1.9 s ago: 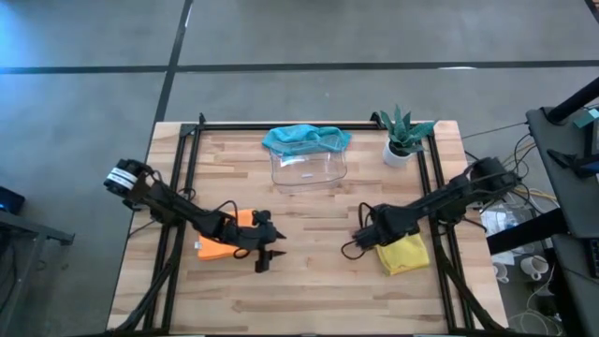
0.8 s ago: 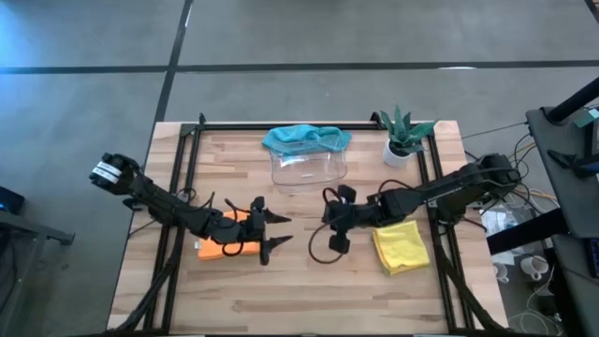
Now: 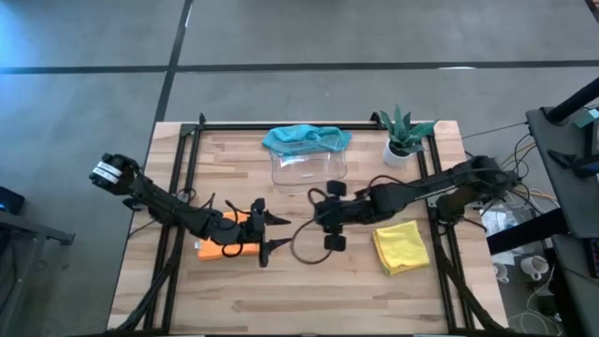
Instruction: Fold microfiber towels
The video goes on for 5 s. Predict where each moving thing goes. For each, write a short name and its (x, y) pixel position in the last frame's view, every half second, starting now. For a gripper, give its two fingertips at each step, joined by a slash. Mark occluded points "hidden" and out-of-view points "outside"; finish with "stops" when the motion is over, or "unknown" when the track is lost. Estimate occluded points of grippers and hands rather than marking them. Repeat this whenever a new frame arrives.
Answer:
robot's left gripper: (291, 222)/(293, 237) (288, 227)/(290, 242) (275, 228)/(275, 244) (269, 223)/(269, 239) (270, 223)/(270, 239) (270, 223)/(270, 239) (268, 223)/(267, 238) (267, 223)/(267, 238) (265, 221)/(265, 236) (258, 218)/(257, 232) (258, 218)/(257, 233)
robot's right gripper: (318, 222)/(318, 214) (294, 224)/(292, 206) (281, 223)/(280, 204) (273, 221)/(273, 202) (273, 221)/(273, 203) (278, 221)/(278, 203) (281, 231)/(281, 214) (284, 231)/(284, 214) (282, 232)/(283, 215) (280, 223)/(280, 207) (301, 193)/(300, 180)

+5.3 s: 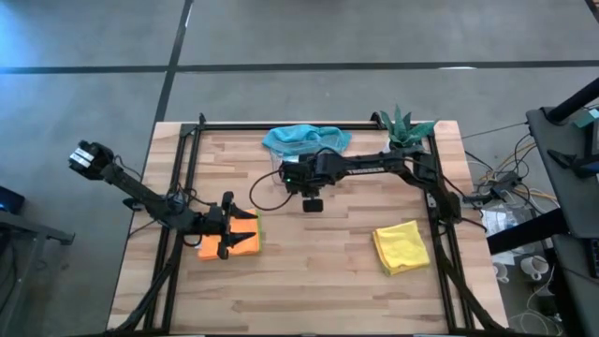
clear plastic container: (307, 163) (283, 163) (258, 164) (249, 164) (247, 164) (242, 164) (233, 164) stops
teal microfiber towel: (306, 140) (306, 142) (306, 143) (306, 143) (306, 143) (306, 143) (306, 143) (305, 144) (304, 148) (319, 188) (325, 228)
robot's right gripper: (306, 189)/(306, 184) (274, 183)/(274, 183) (241, 183)/(241, 183) (242, 189)/(242, 187) (274, 181)/(275, 169) (287, 180)/(287, 169) (295, 171)/(296, 160) (310, 169)/(311, 160) (308, 168)/(308, 168) (335, 214)/(335, 214) (319, 285)/(319, 285)

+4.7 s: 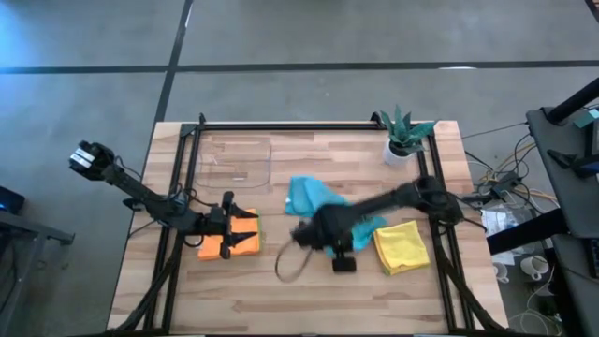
teal microfiber towel: (329, 213) (322, 238) (318, 253) (317, 253) (317, 253) (317, 252) (317, 252) (316, 253) (314, 256) stops
robot's left gripper: (259, 217)/(258, 232) (271, 226)/(271, 241) (291, 237)/(290, 252) (289, 231)/(286, 240) (298, 226)/(295, 234) (295, 228)/(292, 237) (296, 227)/(295, 231) (280, 227)/(280, 227) (278, 240)/(278, 240) stops
robot's right gripper: (346, 245)/(346, 245) (314, 281)/(314, 281) (342, 283)/(341, 272) (348, 279)/(350, 265) (349, 276)/(352, 263) (350, 275)/(352, 262) (349, 275)/(351, 262) (353, 280)/(357, 267) (360, 277)/(365, 267) (359, 276)/(364, 269) (357, 284)/(358, 282)

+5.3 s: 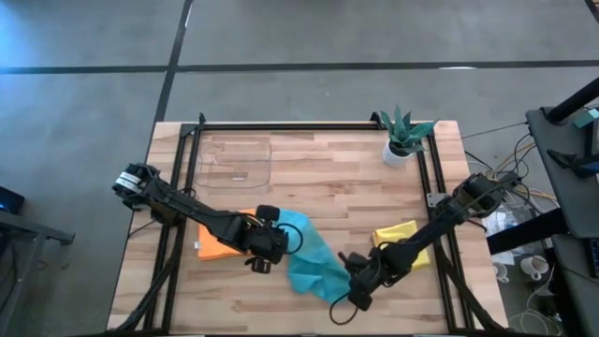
teal microfiber towel: (312, 258) (309, 266) (307, 273) (298, 283) (302, 270) (304, 249) (303, 243) (306, 243) (307, 248) (308, 250) (306, 254)
robot's left gripper: (278, 238)/(278, 239) (277, 247)/(277, 247) (261, 265)/(261, 265) (241, 290)/(241, 290) (261, 251)/(261, 251) (257, 229)/(257, 229) (262, 248)/(262, 248) (271, 265)/(271, 265) (273, 278)/(273, 278) (272, 288)/(271, 289) (266, 291)/(263, 299)
robot's right gripper: (360, 285)/(360, 285) (365, 276)/(365, 276) (374, 265)/(374, 265) (389, 280)/(389, 280) (360, 230)/(360, 230) (351, 192)/(351, 192) (354, 207)/(354, 207) (357, 217)/(357, 217) (357, 227)/(357, 227) (358, 228)/(358, 228) (352, 237)/(352, 230)

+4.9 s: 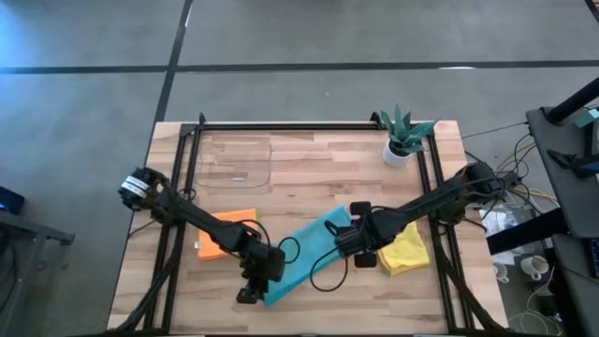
robot's left gripper: (266, 291)/(263, 298) (272, 280)/(269, 288) (258, 289)/(256, 298) (235, 277)/(235, 286) (244, 266)/(246, 275) (246, 267)/(247, 271) stops
robot's right gripper: (356, 236)/(355, 231) (324, 256)/(323, 248) (319, 272)/(317, 264) (307, 277)/(305, 271) (308, 277)/(306, 271) (306, 278)/(305, 273) (305, 276)/(304, 273) (299, 282)/(297, 277) (298, 280)/(297, 278) stops

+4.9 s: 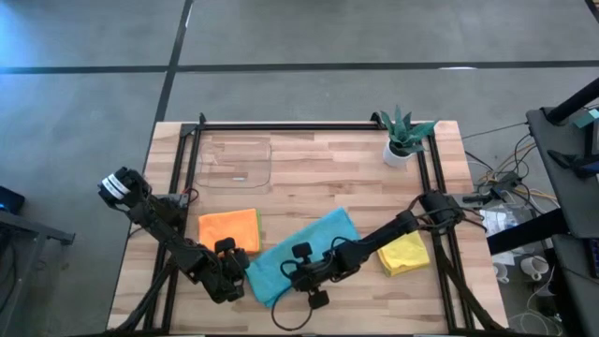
robot's left gripper: (246, 271)/(246, 272) (246, 271)/(246, 272) (246, 273)/(247, 279) (245, 273)/(247, 281) (245, 270)/(248, 279) (252, 270)/(254, 279) (253, 270)/(255, 279) (252, 270)/(254, 278) (251, 268)/(253, 276) (251, 268)/(252, 277) (243, 280)/(244, 289)
robot's right gripper: (294, 281)/(293, 278) (295, 282)/(294, 279) (293, 280)/(292, 277) (294, 279)/(294, 279) (303, 280)/(303, 280) (303, 281)/(303, 280) (299, 292)/(296, 285) (272, 310)/(270, 303) (283, 322)/(281, 315) (281, 313)/(279, 307) (299, 283)/(298, 278)

